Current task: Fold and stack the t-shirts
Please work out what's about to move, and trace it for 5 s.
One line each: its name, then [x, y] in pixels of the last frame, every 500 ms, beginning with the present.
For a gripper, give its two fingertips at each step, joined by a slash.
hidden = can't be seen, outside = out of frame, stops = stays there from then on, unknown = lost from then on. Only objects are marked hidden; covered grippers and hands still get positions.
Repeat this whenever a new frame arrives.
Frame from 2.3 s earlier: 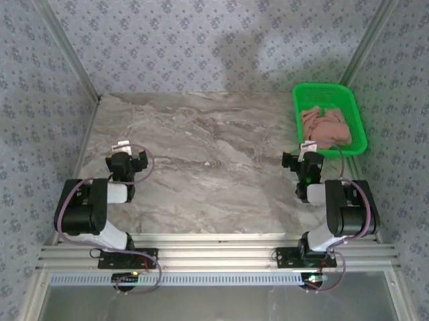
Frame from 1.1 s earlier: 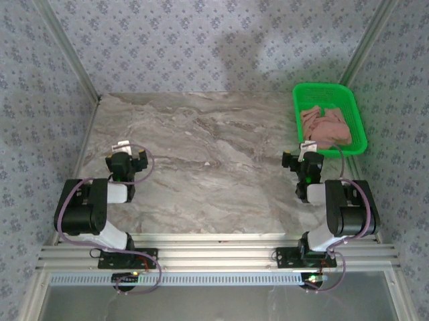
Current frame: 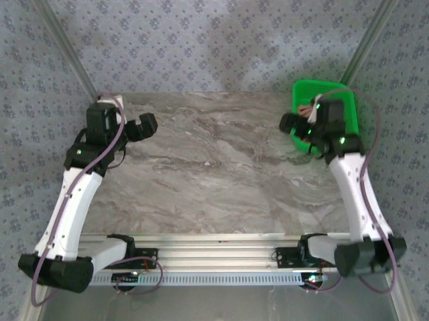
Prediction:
pink t-shirt: [321, 124] [321, 124] [321, 124] [320, 124] [323, 113] [291, 53] [228, 129] [219, 164] stops
robot's left gripper: [126, 127]/[151, 119] [159, 128]/[183, 125] [177, 124]/[200, 127] [175, 121]/[198, 129] [170, 120]/[194, 127] [145, 107]/[170, 108] [109, 98]/[140, 98] [148, 147]/[172, 149] [166, 196]/[186, 193] [178, 203]/[192, 197] [186, 199]/[195, 195]
robot's right gripper: [285, 123]/[310, 130] [316, 115]/[334, 129] [315, 126]/[327, 137] [319, 131]/[321, 132] [327, 99]/[328, 101] [303, 22]/[304, 24] [237, 87]/[238, 89] [235, 144]/[244, 153] [243, 149]/[264, 158] [246, 166]/[267, 172] [247, 169]/[268, 174]

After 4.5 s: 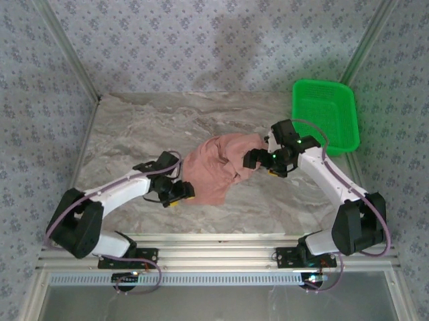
pink t-shirt: [220, 167] [220, 167] [220, 164] [217, 162] [211, 162] [209, 151] [213, 130] [220, 110] [229, 116] [217, 151] [193, 156]
robot's left gripper: [178, 203]/[192, 197] [186, 199]/[195, 195] [186, 191]/[186, 191] [168, 170]/[168, 170] [157, 159]/[157, 159] [137, 136]/[137, 136] [125, 111]/[125, 111] [105, 60]/[105, 60] [113, 75]/[113, 75] [124, 131]/[124, 131] [109, 139]/[109, 139]
robot's right gripper: [246, 166]/[267, 172] [247, 169]/[268, 174] [249, 178]/[270, 183] [239, 178]/[256, 182] [242, 170]/[243, 170] [262, 127]/[262, 127] [288, 85]/[288, 85] [317, 46]/[318, 46] [354, 18]/[354, 18] [253, 67]/[254, 68] [230, 115]/[246, 120]

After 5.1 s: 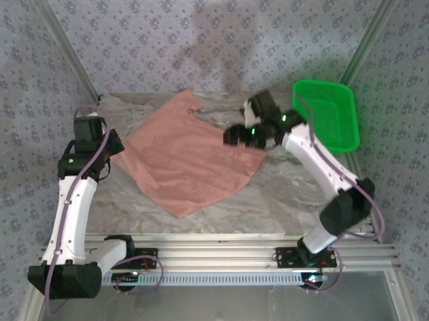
pink t-shirt: [188, 155] [188, 155] [186, 154] [179, 149] [190, 160] [197, 174] [198, 177] [198, 177] [197, 177] [193, 175] [193, 174]
robot's left gripper: [111, 140]/[111, 140] [116, 136]/[116, 136] [111, 131]/[111, 131] [102, 121]/[102, 121] [113, 117]/[113, 117] [127, 144]/[127, 144] [120, 159]/[120, 159] [124, 159]/[124, 159] [123, 159]/[123, 159] [120, 162]/[120, 162] [120, 161]/[120, 161]
robot's right gripper: [227, 141]/[244, 144] [210, 189]/[226, 192] [212, 188]/[215, 188] [218, 153]/[218, 154] [247, 152]/[247, 152] [251, 170]/[252, 169] [222, 161]/[236, 157] [256, 184]/[275, 184] [250, 196]/[265, 195] [263, 175]/[264, 175] [267, 155]/[268, 155]

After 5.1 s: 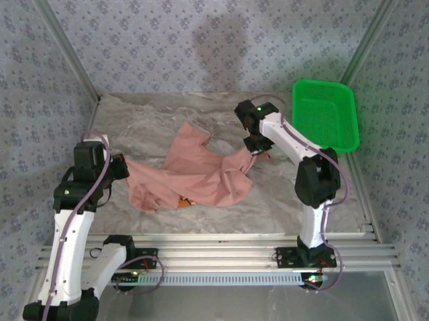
pink t-shirt: [193, 174] [195, 173] [195, 173] [195, 173] [195, 173] [195, 173] [195, 173] [195, 173] [195, 173] [195, 173] [190, 164]
robot's left gripper: [120, 161]/[120, 161] [124, 161]/[124, 161] [128, 160]/[128, 160] [126, 161]/[126, 161] [125, 163]/[125, 163] [125, 163]/[125, 163] [126, 165]/[126, 165] [127, 167]/[127, 167] [128, 167]/[128, 167] [127, 168]/[127, 168] [117, 152]/[117, 152]
robot's right gripper: [262, 151]/[264, 150] [253, 144]/[270, 144] [252, 188]/[263, 192] [244, 183]/[251, 185] [244, 178]/[244, 179] [257, 183]/[257, 183] [234, 176]/[239, 176] [238, 175]/[250, 177] [251, 194]/[262, 199] [250, 192]/[256, 195] [260, 160]/[261, 160]

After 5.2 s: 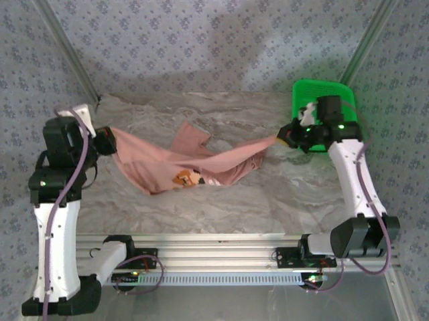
pink t-shirt: [188, 160] [193, 135] [199, 110] [194, 147] [192, 185] [195, 191] stops
robot's left gripper: [108, 132]/[108, 132] [77, 64]/[77, 64] [57, 40]/[57, 40] [88, 81]/[88, 81] [120, 157]/[120, 157] [124, 169]/[124, 169] [126, 165]/[126, 165] stops
robot's right gripper: [276, 138]/[276, 138] [322, 77]/[322, 78] [349, 39]/[348, 39] [303, 105]/[303, 106] [267, 188]/[267, 188] [259, 189]/[259, 189] [251, 169]/[261, 173] [257, 182]/[263, 187] [253, 177]/[258, 182] [256, 177]/[258, 178] [258, 174]/[259, 175]

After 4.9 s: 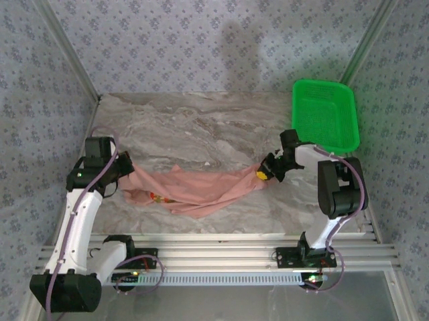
pink t-shirt: [194, 189] [195, 189] [198, 189] [202, 192] [202, 193] [202, 193] [202, 193] [202, 193] [202, 193] [201, 192] [198, 191]
robot's right gripper: [258, 175]/[258, 175] [263, 172]/[263, 173] [268, 199]/[268, 199] [271, 222]/[272, 222] [271, 219]/[272, 220] [269, 217]/[273, 222] [266, 214]/[272, 221] [266, 215]/[271, 221] [268, 216]/[271, 219] [267, 207]/[267, 207] [266, 191]/[266, 191]

